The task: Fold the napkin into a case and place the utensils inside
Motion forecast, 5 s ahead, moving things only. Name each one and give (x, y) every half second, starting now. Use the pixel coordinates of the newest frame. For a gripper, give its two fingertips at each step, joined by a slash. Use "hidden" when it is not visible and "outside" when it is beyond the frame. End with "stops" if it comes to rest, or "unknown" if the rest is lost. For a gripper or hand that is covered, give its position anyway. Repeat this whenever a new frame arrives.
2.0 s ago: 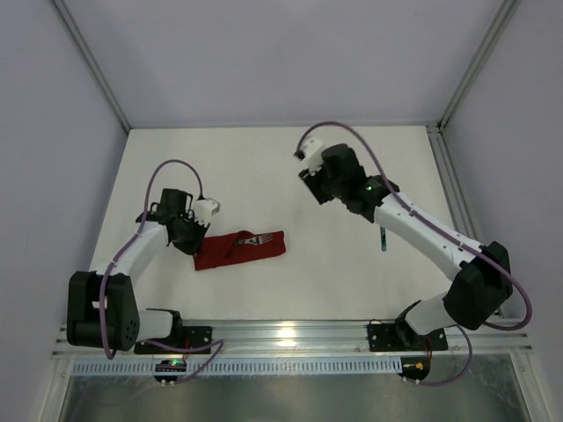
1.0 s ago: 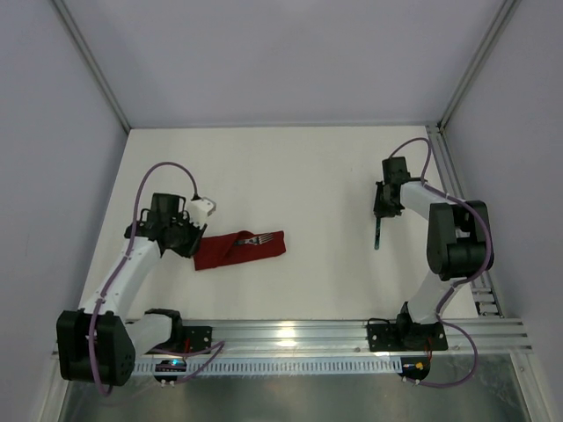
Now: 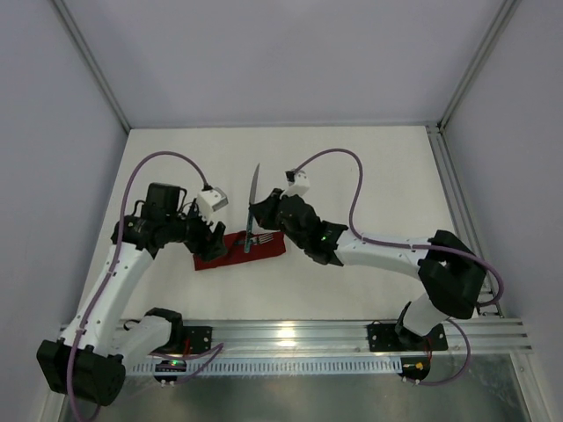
knife with teal handle: (252, 208) (236, 203) (240, 213) (245, 234) (245, 242) (246, 243) hidden hidden (255, 249) (244, 253) (243, 253)
robot's left gripper: (214, 236)/(227, 251) (227, 231)/(230, 234) (228, 243)/(228, 243) (225, 260)/(225, 260) (224, 266)/(224, 266) (223, 266)/(223, 266) (201, 234)/(218, 251) (188, 253)/(196, 257) (196, 254)/(196, 255) stops
robot's right gripper: (254, 206)/(254, 207) (233, 201)/(233, 201) (237, 223)/(249, 218) (256, 252)/(255, 235) (239, 256)/(234, 248) (238, 249)/(236, 246) (263, 238)/(262, 234) (265, 247)/(264, 244) (256, 248)/(255, 245) (238, 253)/(238, 251) (232, 256)/(231, 254)

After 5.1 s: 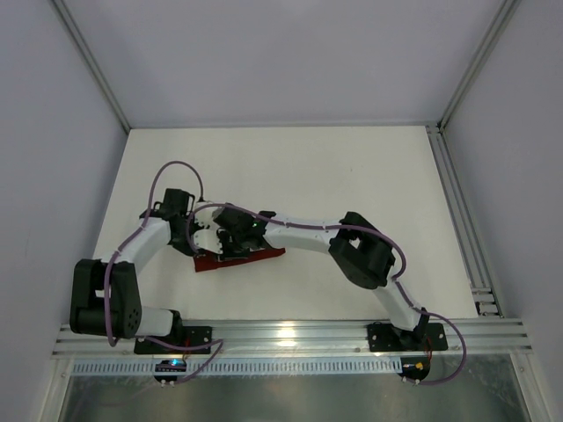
dark red folded napkin: (239, 251) (239, 251) (239, 251) (239, 251) (239, 251) (239, 251) (239, 251) (237, 251) (236, 243) (246, 225) (272, 204)
knife with teal handle: (243, 253) hidden (243, 251) (243, 251) (243, 251) (243, 251) (243, 251) (240, 251) (241, 242) (252, 224) (276, 203)
silver fork: hidden hidden (241, 243) hidden (241, 243) (241, 243) (241, 243) (239, 243) (237, 235) (246, 217) (271, 197)
robot's left gripper: (197, 254)/(197, 254) (198, 253)/(198, 253) (197, 246)/(197, 246) (199, 254)/(199, 254) (198, 250)/(199, 251) (188, 240)/(202, 248) (190, 246)/(197, 250) (188, 244)/(196, 248) (169, 239)/(180, 244) (159, 237)/(171, 243) (156, 236)/(168, 241)
robot's right gripper: (231, 259)/(230, 251) (235, 257)/(233, 240) (231, 225)/(231, 224) (228, 241)/(228, 241) (236, 230)/(239, 228) (286, 227)/(298, 222) (282, 242)/(289, 241) (279, 244)/(281, 244) (272, 230)/(272, 230) (280, 204)/(280, 204) (316, 181)/(316, 181)

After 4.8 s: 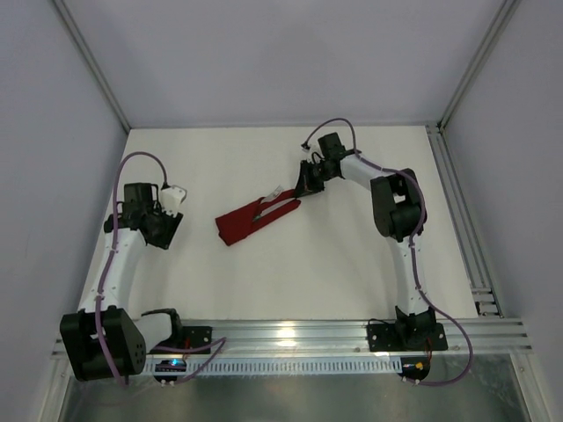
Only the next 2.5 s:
dark red folded napkin: (256, 216) (288, 191) (307, 176) stops
knife with teal handle: (261, 215) (291, 191) (310, 176) stops
silver fork: (256, 208) (287, 185) (306, 170) stops
robot's left gripper: (158, 236)/(170, 241) (154, 233)/(166, 238) (151, 230)/(163, 235) (149, 232)/(164, 238) (147, 244)/(166, 251) (152, 251)/(171, 256)
robot's right gripper: (294, 197)/(294, 197) (331, 172)/(331, 172) (341, 161)/(345, 164) (353, 150)/(374, 160) (407, 180)/(436, 193) (414, 212)/(442, 229)

